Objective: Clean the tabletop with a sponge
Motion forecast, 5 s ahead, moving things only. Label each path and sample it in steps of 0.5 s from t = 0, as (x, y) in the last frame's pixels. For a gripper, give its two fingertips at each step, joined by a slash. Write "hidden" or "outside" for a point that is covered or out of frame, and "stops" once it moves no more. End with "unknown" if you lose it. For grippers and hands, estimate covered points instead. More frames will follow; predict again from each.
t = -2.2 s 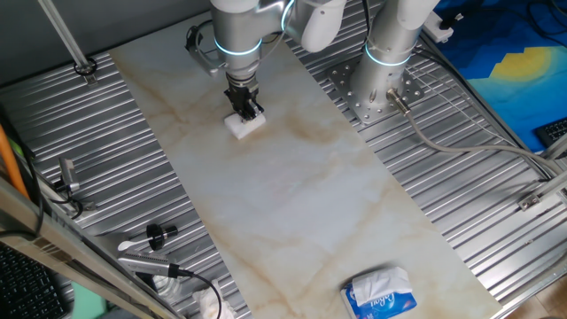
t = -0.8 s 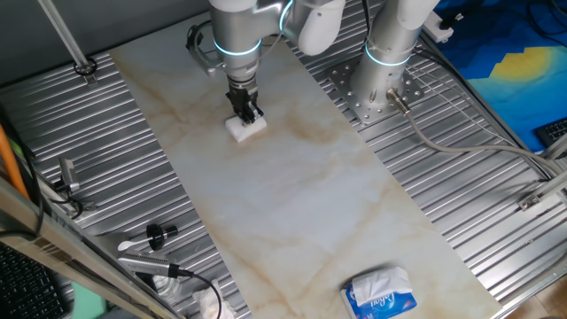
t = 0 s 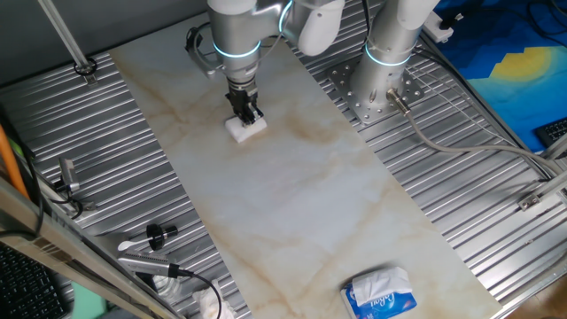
white sponge: (246, 126) (246, 126) (246, 126) (246, 126) (252, 129) (257, 133) (261, 137) (265, 142) (268, 147) (271, 153) (268, 154)
gripper: (247, 125)/(246, 125) (247, 125)/(247, 125) (247, 125)/(247, 125) (247, 126)/(247, 126) (254, 130)/(254, 130) (259, 133)/(259, 133) (263, 137)/(263, 137) (267, 146)/(267, 146) (272, 151)/(272, 151) stops

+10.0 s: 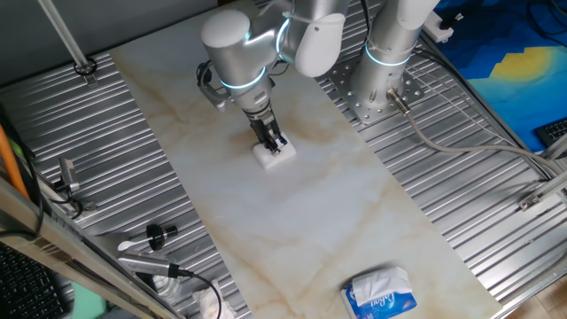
white sponge: (275, 152) (277, 150) (284, 151) (288, 152) (291, 153) (290, 150) (286, 144) stops
gripper: (277, 153)/(276, 153) (280, 152)/(280, 152) (287, 154)/(287, 154) (293, 156)/(293, 156) (293, 156)/(293, 156) (291, 150)/(291, 150) (287, 144)/(287, 144) stops

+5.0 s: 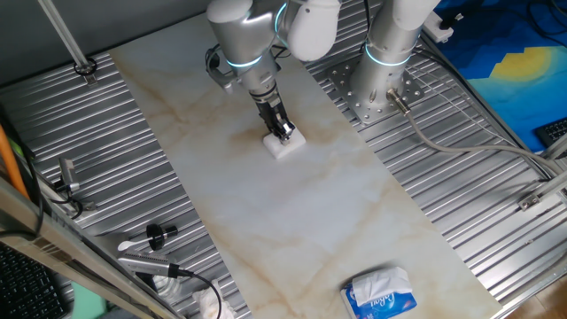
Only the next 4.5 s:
white sponge: (284, 142) (284, 142) (284, 142) (285, 142) (289, 146) (296, 151) (300, 155) (303, 157) (299, 155) (295, 151)
gripper: (286, 143)/(286, 143) (286, 142)/(286, 142) (286, 142)/(286, 142) (286, 143)/(286, 143) (290, 147)/(290, 147) (297, 153)/(296, 153) (303, 156)/(303, 156) (305, 161)/(305, 161) (301, 157)/(301, 157) (298, 154)/(298, 154)

